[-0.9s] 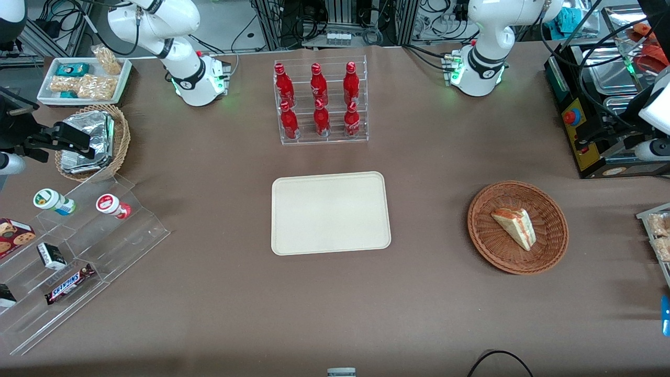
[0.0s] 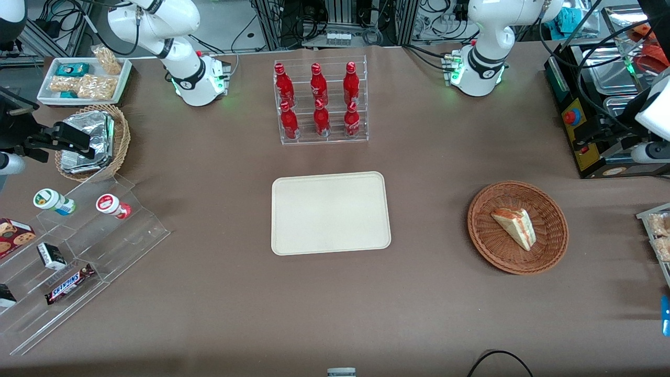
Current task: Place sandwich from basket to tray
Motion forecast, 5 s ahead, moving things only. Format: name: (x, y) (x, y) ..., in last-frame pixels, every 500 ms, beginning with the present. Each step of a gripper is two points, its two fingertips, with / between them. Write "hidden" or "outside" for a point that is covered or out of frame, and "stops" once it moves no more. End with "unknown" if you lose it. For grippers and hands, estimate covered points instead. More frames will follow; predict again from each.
triangular sandwich: (516, 226) (516, 226) (516, 226) (516, 226) (516, 226) (517, 226) (502, 224) (417, 224) (351, 219) (342, 218) (332, 217)
gripper: (576, 147)/(620, 146) (558, 160)/(598, 159) (528, 196)/(562, 195) (516, 214)/(541, 201) (512, 232)/(526, 210) (511, 219)/(520, 209) (508, 209)/(513, 207) (413, 205)/(417, 205) (342, 198)/(346, 197) (327, 202)/(331, 201) (323, 203)/(332, 201)

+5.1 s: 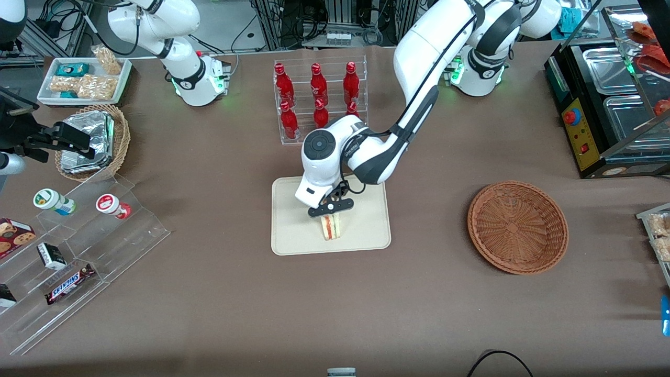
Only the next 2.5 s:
gripper: (318, 204)/(333, 200) (325, 192)/(355, 184) (384, 207)/(414, 196) (439, 200)/(472, 193) (490, 173)/(526, 171) (521, 160)/(560, 163)

